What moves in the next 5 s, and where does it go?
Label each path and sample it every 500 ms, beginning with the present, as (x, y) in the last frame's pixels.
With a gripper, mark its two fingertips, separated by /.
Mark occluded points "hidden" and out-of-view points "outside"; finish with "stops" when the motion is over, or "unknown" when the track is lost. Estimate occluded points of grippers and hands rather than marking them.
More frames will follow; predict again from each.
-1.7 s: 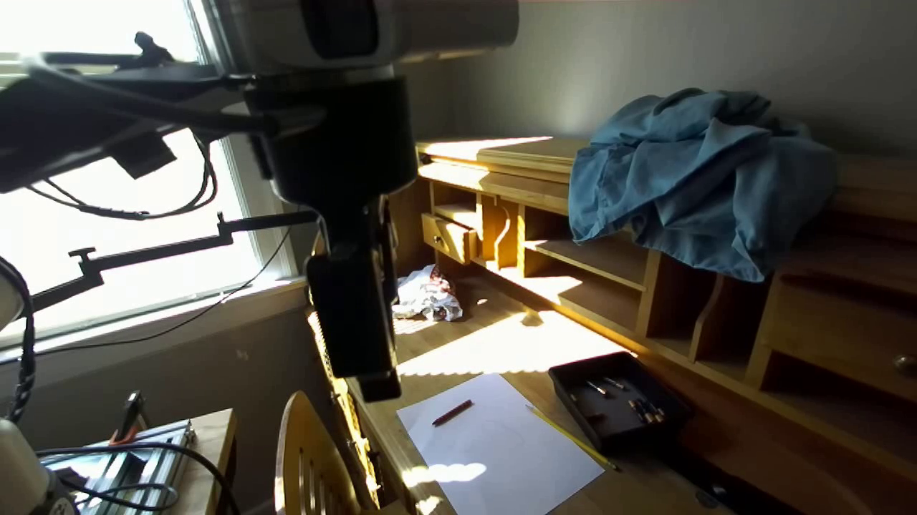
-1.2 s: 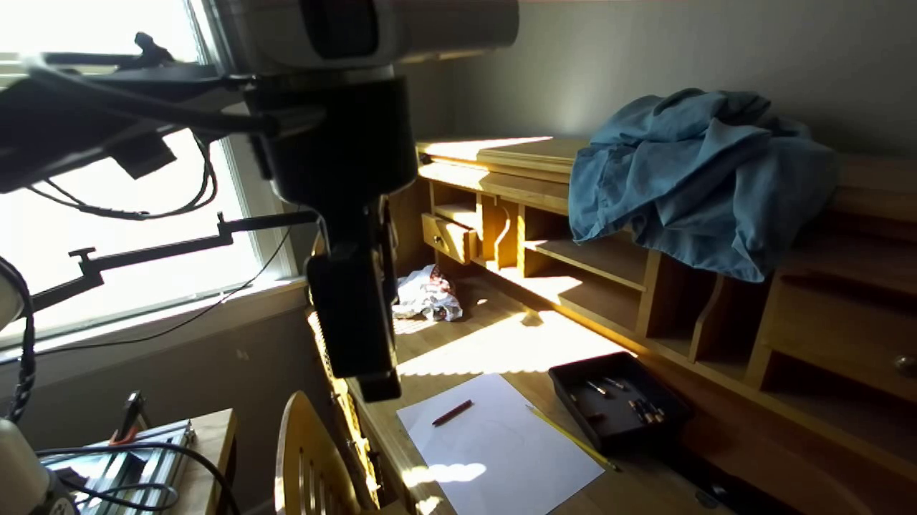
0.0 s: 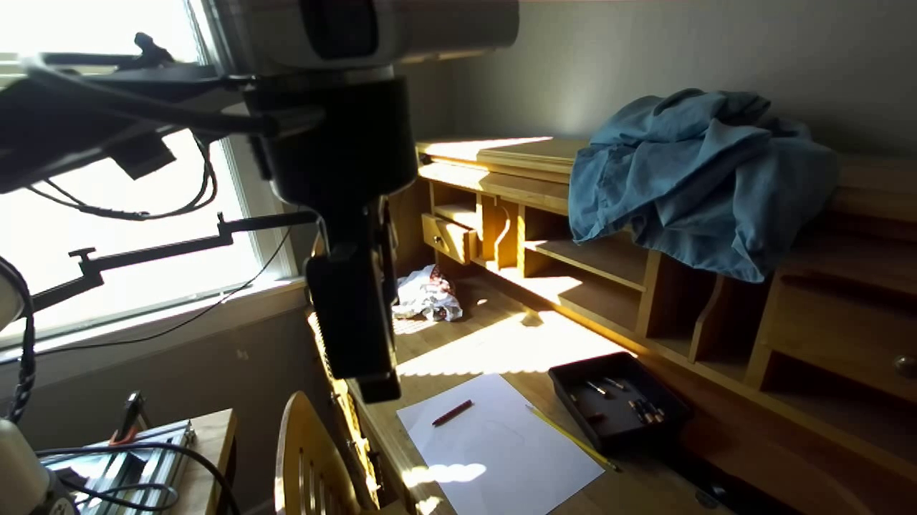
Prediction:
gripper: (383, 397)/(389, 311) (441, 390)/(411, 317) (561, 323)/(489, 287) (577, 295)/(508, 268) (569, 270)/(505, 254) (567, 265)/(504, 251) (561, 265)/(507, 250) (535, 252)/(491, 237) (507, 256)/(466, 238) (494, 265)/(455, 247) (493, 265)/(454, 247)

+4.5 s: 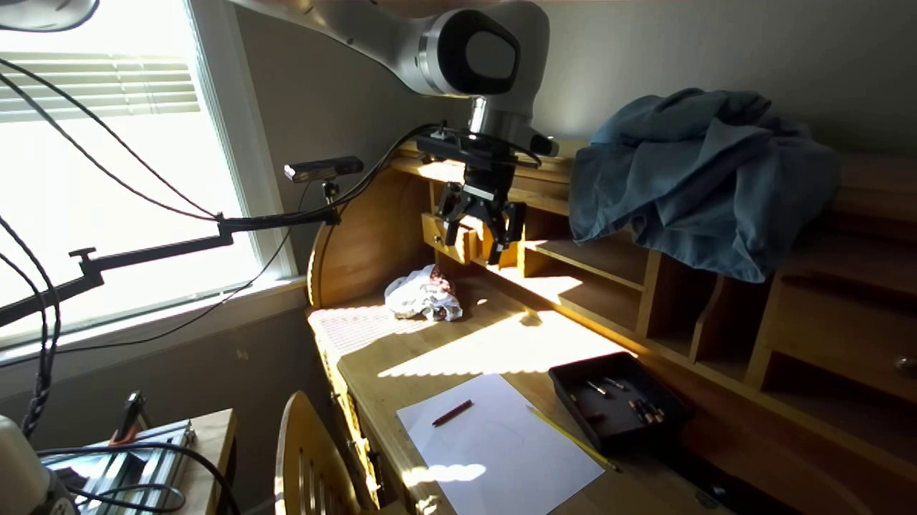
gripper: (494, 265)/(454, 247) (493, 265)/(454, 247) (463, 268)/(430, 251) (434, 283)/(412, 268) (429, 307)/(405, 295) (434, 325)/(406, 317) (434, 331)/(405, 322) (448, 358)/(416, 350) (471, 376)/(442, 363) (465, 390)/(439, 370) (454, 409)/(430, 384)

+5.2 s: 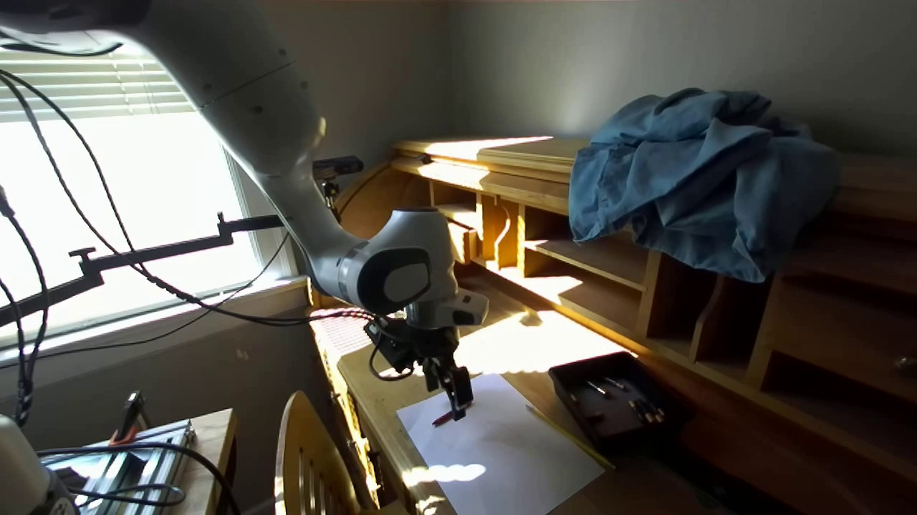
white sheet of paper: (496, 448) (496, 448) (496, 448) (498, 449) (506, 452) (509, 451) stops
yellow pencil: (573, 438) (573, 438) (573, 438) (575, 439) (585, 446) (586, 448) (575, 455) (570, 462) stops
gripper: (458, 415)/(435, 389) (469, 414)/(444, 389) (475, 413)/(447, 389) (475, 417)/(452, 398) (475, 412)/(460, 401) (472, 410)/(464, 403) (472, 407)/(469, 405) (475, 410)/(465, 402) (472, 408)/(469, 406) stops

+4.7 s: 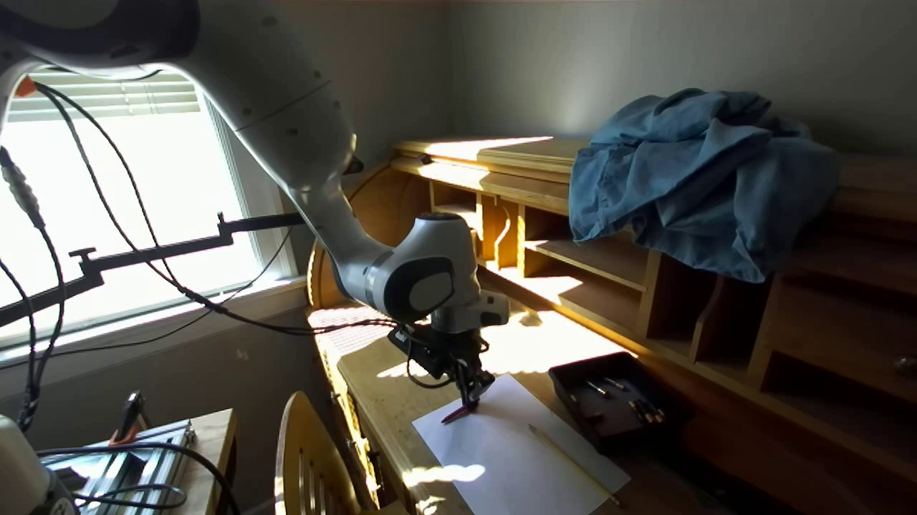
red crayon: (460, 411) (459, 403) (459, 396) (459, 389) (462, 396) (471, 402) (484, 408) (483, 411) (481, 419) (490, 411) (505, 405)
gripper: (472, 406)/(469, 404) (474, 399)/(471, 397) (477, 393)/(475, 391) (474, 386)/(472, 383) (475, 393)/(473, 391) (486, 400)/(484, 398) (499, 404)/(498, 402) (501, 404)/(500, 402) (499, 417)/(499, 415) (506, 408)/(506, 407) (522, 399)/(521, 397)

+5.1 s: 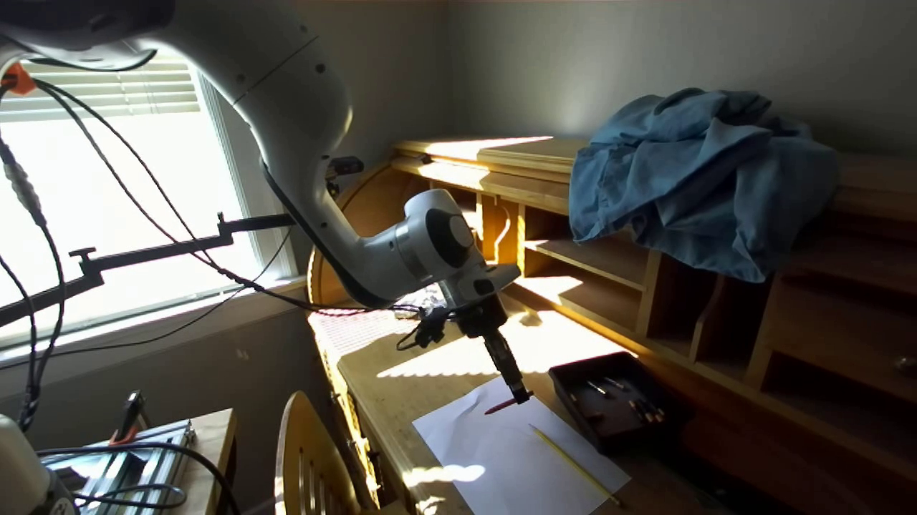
red crayon: (509, 403) (513, 404) (517, 398) (519, 392) (515, 397) (514, 395) (515, 394) (517, 393) (516, 388) (521, 377) (539, 368)
gripper: (523, 399)/(522, 397) (527, 401)/(526, 398) (532, 392)/(530, 390) (533, 386)/(531, 385) (530, 393)/(529, 391) (530, 390)/(529, 390) (532, 388)/(532, 388) (535, 387)/(535, 387) (531, 380)/(531, 381) (534, 370)/(535, 371) (555, 353)/(555, 354)

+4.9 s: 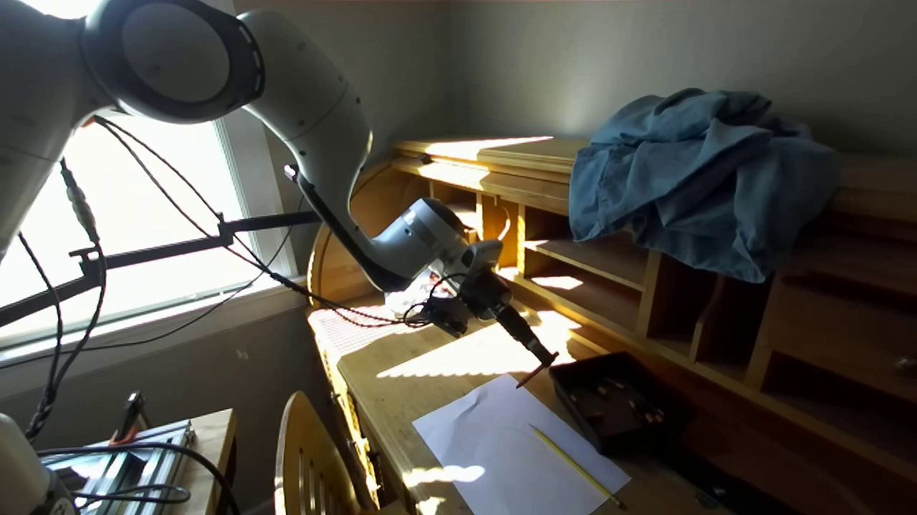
red crayon: (537, 370) (544, 361) (549, 353) (543, 364) (541, 363) (538, 361) (536, 359) (531, 362) stops
gripper: (551, 359)/(552, 360) (560, 341)/(560, 341) (558, 343)/(558, 343) (553, 355)/(552, 354) (546, 353)/(545, 352) (542, 348)/(541, 347) (542, 349)/(541, 349) (538, 352)/(537, 352) (533, 354)/(532, 353) stops

